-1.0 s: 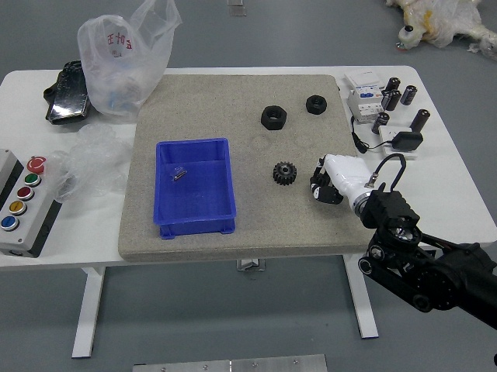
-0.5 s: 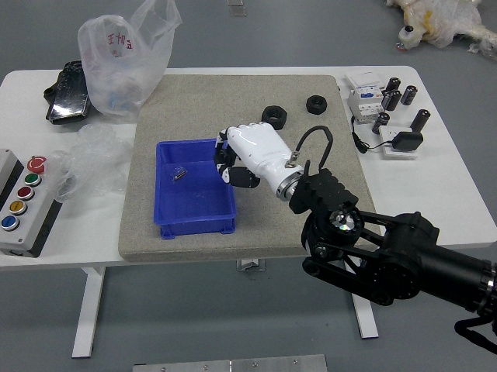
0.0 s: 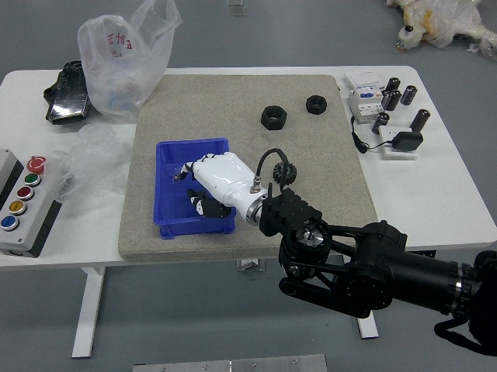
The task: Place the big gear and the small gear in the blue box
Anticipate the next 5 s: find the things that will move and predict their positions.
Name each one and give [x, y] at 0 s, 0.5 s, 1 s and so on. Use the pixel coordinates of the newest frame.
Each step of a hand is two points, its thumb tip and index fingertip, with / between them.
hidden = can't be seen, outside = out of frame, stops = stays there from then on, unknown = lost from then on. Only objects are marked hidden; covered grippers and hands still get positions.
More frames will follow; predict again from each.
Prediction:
big black gear: [284, 173] hidden [284, 173] [284, 173] [275, 171] [229, 162] [198, 190] [196, 206] stops
white and black robot hand: [189, 192]/[178, 177] [210, 167]/[209, 118] [244, 179]/[254, 134] [263, 189]/[277, 155] [265, 181]/[273, 159] [221, 174]/[225, 148] [195, 202]/[195, 175] [189, 194]/[191, 140] [235, 137]/[247, 91] [330, 135]/[319, 127] [365, 134]/[329, 139]

